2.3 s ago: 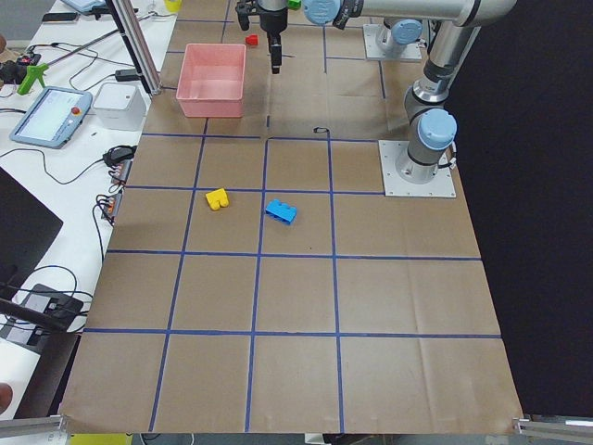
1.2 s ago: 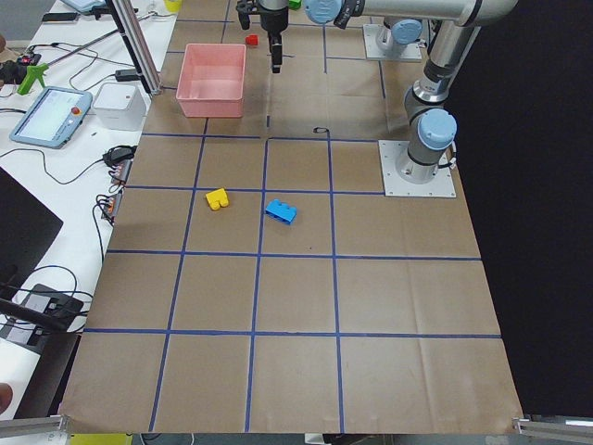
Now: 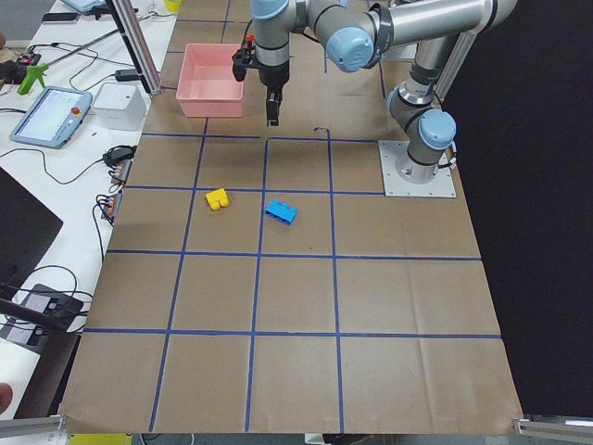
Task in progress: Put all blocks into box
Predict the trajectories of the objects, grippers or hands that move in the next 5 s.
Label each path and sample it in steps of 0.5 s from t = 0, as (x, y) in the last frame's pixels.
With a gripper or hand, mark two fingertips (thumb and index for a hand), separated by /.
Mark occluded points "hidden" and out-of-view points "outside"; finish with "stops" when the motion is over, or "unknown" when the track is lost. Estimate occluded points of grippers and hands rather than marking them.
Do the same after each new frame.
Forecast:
blue block: (281, 211) (281, 211) (281, 211) (281, 211) (281, 211) (281, 211) (278, 209) (270, 204) (263, 198) (237, 149) (211, 100)
robot's left gripper: (275, 127)/(279, 104) (283, 168)/(296, 143) (277, 183)/(294, 161) (272, 205)/(287, 184) (269, 217)/(284, 198) (271, 221)/(285, 202) (272, 221)/(285, 203) (271, 220)/(281, 207) (255, 205)/(266, 191) (232, 158)/(240, 142) (207, 111)/(211, 95)
robot's right gripper: outside outside outside outside outside (291, 1)/outside (294, 3)/outside (295, 6)/outside (293, 8)/outside (293, 7)/(295, 0) (295, 3)/outside

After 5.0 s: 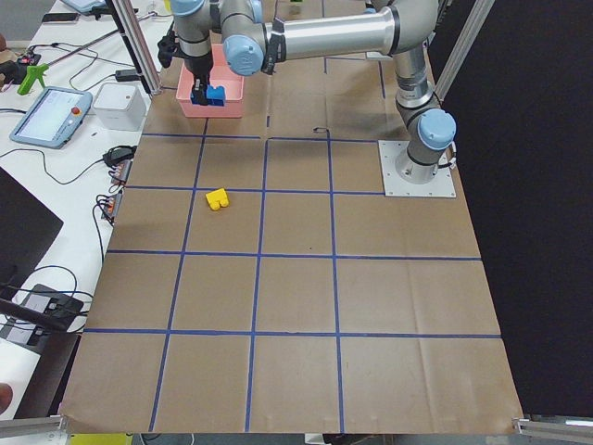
blue block: (208, 95) (209, 88) (209, 80) hidden hidden hidden hidden hidden hidden hidden hidden
green block: (296, 0) hidden hidden hidden hidden hidden hidden hidden (206, 87) stops
robot's left gripper: (206, 106)/(209, 91) (201, 74)/(201, 61) (206, 83)/(205, 70) (206, 76)/(205, 58) (204, 87)/(205, 67) (215, 128)/(212, 106) (213, 164)/(205, 142) (211, 188)/(198, 169) (216, 204)/(202, 187) (225, 211)/(212, 195) (228, 210)/(215, 194)
robot's right gripper: (295, 2)/outside outside outside (234, 1)/outside (214, 27)/(211, 25) (211, 44)/(208, 41) (212, 39)/(208, 34) (222, 4)/outside (240, 14)/(239, 2) (253, 30)/(254, 18) (255, 38)/(256, 27)

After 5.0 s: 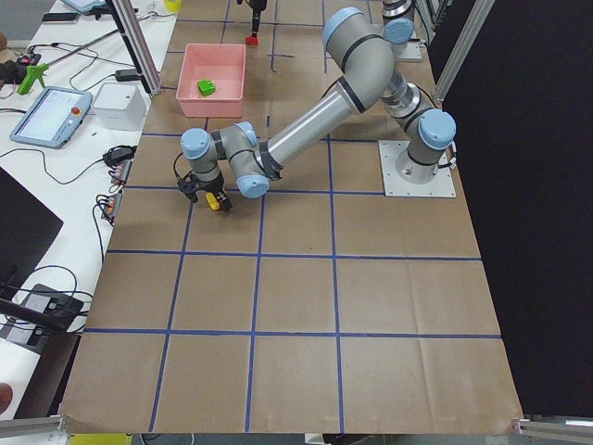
yellow block: (217, 198) (213, 192) (210, 185) (209, 151) (209, 114) (209, 93) (209, 89) (211, 83) (216, 73) (215, 76) (219, 91)
red block: (251, 40) (251, 40) (251, 40) hidden hidden hidden hidden hidden (236, 80) stops
robot's left gripper: (227, 210)/(216, 195) (224, 208)/(216, 196) (216, 198)/(211, 185) (209, 165)/(209, 150) (207, 118)/(210, 104) (209, 106)/(212, 93) (211, 102)/(213, 88) (212, 95)/(212, 83) (219, 84)/(217, 73) (219, 84)/(216, 72) (216, 79)/(213, 61)
robot's right gripper: (255, 39)/(256, 27) (256, 44)/(257, 33) (256, 46)/(257, 37) (253, 40)/(253, 36) (240, 13)/(240, 9) (222, 16)/(222, 14) (215, 48)/(216, 47) (216, 55)/(218, 52) (214, 39)/(218, 36) (231, 6)/outside outside

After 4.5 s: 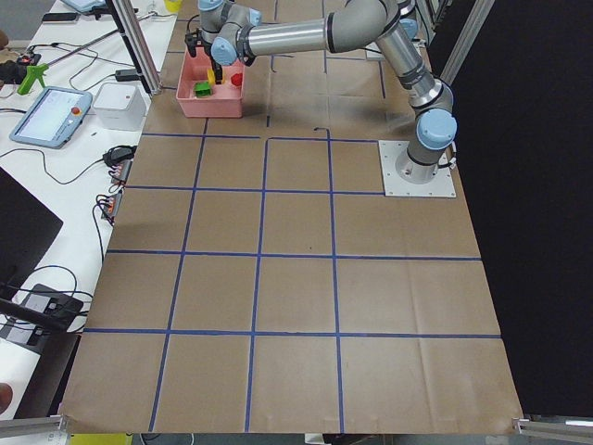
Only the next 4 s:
yellow block: (215, 76) (219, 92) stops
human hand: outside outside outside (41, 32)/(48, 36) (41, 30)/(48, 34) (41, 28)/(49, 31) (41, 26)/(49, 28) (39, 23)/(48, 26) (38, 20)/(46, 24)
robot's left gripper: (219, 84)/(216, 72) (216, 78)/(213, 61) (227, 80)/(227, 62) (260, 77)/(260, 58) (272, 68)/(273, 48) (272, 72)/(273, 53) stops
robot's right gripper: (232, 5)/outside outside outside (283, 8)/outside (285, 5)/outside (290, 1)/outside stops

